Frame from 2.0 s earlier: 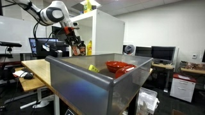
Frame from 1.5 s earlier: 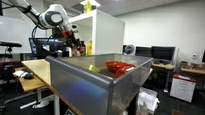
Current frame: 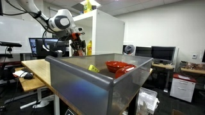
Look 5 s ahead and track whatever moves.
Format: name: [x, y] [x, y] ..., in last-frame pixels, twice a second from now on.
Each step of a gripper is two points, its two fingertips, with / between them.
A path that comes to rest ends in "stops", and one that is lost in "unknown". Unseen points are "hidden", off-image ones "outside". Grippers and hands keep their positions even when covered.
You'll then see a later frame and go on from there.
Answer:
gripper: [84, 52]/[79, 53] [86, 53]/[79, 54] [88, 53]/[80, 54] [90, 52]/[83, 53] [89, 53]/[82, 54] [88, 52]/[82, 53] [87, 52]/[82, 52] [87, 51]/[83, 51] [86, 52]/[83, 51] [86, 52]/[83, 52] [85, 52]/[81, 52]

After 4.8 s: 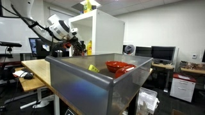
gripper: [86, 52]/[82, 52] [84, 52]/[80, 52] [82, 52]/[77, 52] [82, 52]/[77, 52] [84, 57]/[78, 57] [86, 60]/[78, 60] [85, 60]/[79, 60] [81, 61]/[76, 61] [76, 61]/[71, 60] [73, 52]/[68, 51] [73, 42]/[67, 43]

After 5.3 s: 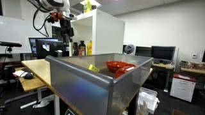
gripper: [71, 42]/[65, 43] [72, 45]/[66, 45] [75, 48]/[70, 48] [76, 50]/[74, 49] [76, 51]/[76, 51] [77, 52]/[77, 52] [78, 52]/[77, 52] [78, 52]/[78, 52] [79, 52]/[79, 52] [80, 52]/[80, 52] [83, 52]/[83, 52]

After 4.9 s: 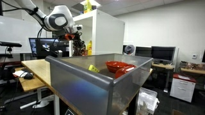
gripper: [82, 52]/[82, 52] [85, 51]/[85, 51] [89, 51]/[89, 51] [84, 51]/[84, 51] [77, 50]/[76, 50] [76, 50]/[76, 50] [79, 52]/[79, 52] [82, 53]/[82, 53] [84, 54]/[84, 54] [86, 54]/[86, 54] [87, 54]/[87, 54]

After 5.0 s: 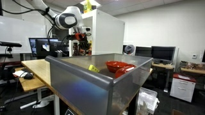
small red food box: [88, 53] [88, 53] [88, 53] [88, 53] [88, 53] [88, 53] [86, 53] [83, 53] [81, 53] stops
gripper: [87, 54]/[87, 54] [90, 51]/[86, 51] [91, 52]/[84, 53] [93, 54]/[86, 55] [94, 55]/[89, 56] [93, 55]/[88, 56] [90, 55]/[85, 55] [86, 55]/[81, 55] [84, 55]/[80, 55] [84, 55]/[79, 55] [83, 54]/[78, 54]

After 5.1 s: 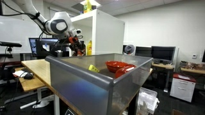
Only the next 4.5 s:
gripper: [83, 54]/[78, 54] [82, 54]/[77, 54] [81, 55]/[76, 55] [81, 55]/[76, 55] [82, 54]/[77, 55] [82, 54]/[78, 55] [83, 53]/[76, 54] [83, 51]/[75, 52] [84, 49]/[76, 49] [86, 48]/[80, 49]

